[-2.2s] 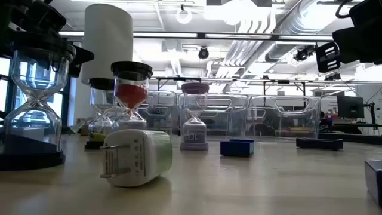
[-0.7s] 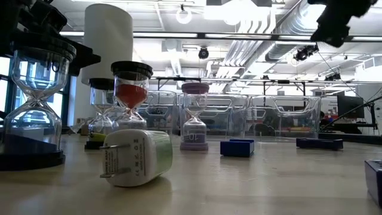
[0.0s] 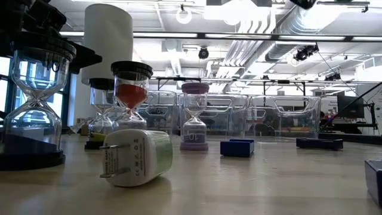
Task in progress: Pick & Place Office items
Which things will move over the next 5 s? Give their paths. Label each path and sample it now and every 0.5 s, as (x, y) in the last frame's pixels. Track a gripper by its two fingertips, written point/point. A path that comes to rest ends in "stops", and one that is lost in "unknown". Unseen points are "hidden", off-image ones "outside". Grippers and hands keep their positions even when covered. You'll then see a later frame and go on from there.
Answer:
robot's right gripper: outside outside (287, 21)/(293, 40) (288, 31)/(294, 46) (289, 43)/(298, 55) (292, 47)/(303, 58) (300, 40)/(312, 52) (316, 41)/(327, 52) (326, 73)/(342, 79) (331, 118)/(346, 117) (319, 130)/(329, 130)

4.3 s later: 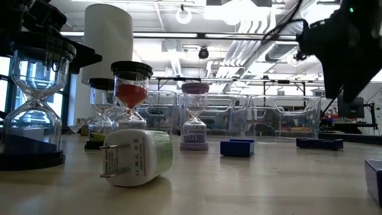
dark blue flat box: (319, 144) (319, 144) (319, 144) (319, 144) (319, 144) (319, 135) (316, 90) (301, 85) (283, 91) (264, 97) (266, 115)
robot's right gripper: (329, 103)/(345, 105) (322, 129)/(335, 130) (314, 132)/(321, 131) (324, 159)/(329, 152) (326, 158)/(329, 155) (329, 148)/(332, 146) (319, 93)/(321, 91) (288, 54)/(291, 52) (254, 67)/(258, 66) (257, 99)/(261, 99) (264, 119)/(268, 119)

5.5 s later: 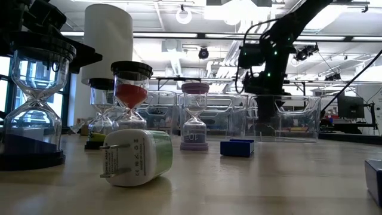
dark blue flat box: (264, 121) (264, 130) (264, 134) stops
robot's right gripper: (262, 125)/(267, 124) (259, 135)/(265, 134) (253, 132)/(262, 131) (244, 97)/(253, 98) (245, 59)/(254, 65) (259, 27)/(266, 42) (263, 6)/(274, 22) (245, 27)/(260, 38) (234, 21)/(249, 33) stops

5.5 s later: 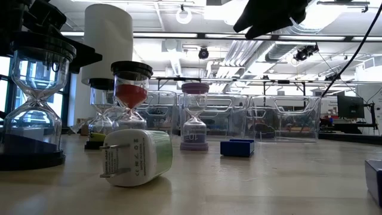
robot's right gripper: (237, 32)/(247, 38) (237, 30)/(243, 45) (219, 50)/(228, 61) (214, 43)/(224, 57) (216, 37)/(223, 57) (209, 26)/(217, 50) stops

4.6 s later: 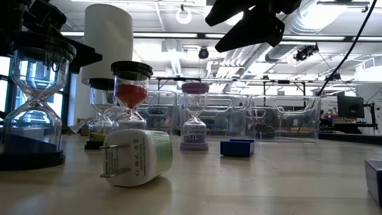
robot's right gripper: (209, 26)/(217, 50) (209, 27)/(217, 50) (209, 26)/(217, 50) (201, 17)/(210, 44) (191, 25)/(204, 48) (196, 55)/(208, 71) (195, 78)/(207, 88) (203, 91)/(218, 101) (202, 95)/(216, 102) (202, 95)/(217, 105) (199, 91)/(219, 107)

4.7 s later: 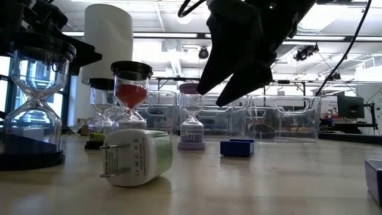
purple hourglass: (192, 116) (192, 116) (192, 116) (192, 116) (192, 116) (192, 116) (192, 116) (193, 113) (193, 104) (193, 96) (193, 89)
robot's right gripper: (200, 94)/(218, 106) (195, 91)/(215, 103) (184, 90)/(202, 97) (181, 90)/(198, 98) (180, 91)/(196, 99) (173, 103)/(190, 111) (176, 106)/(189, 112) (176, 88)/(184, 94) (183, 20)/(189, 27) (189, 54)/(195, 58) (187, 91)/(192, 93)

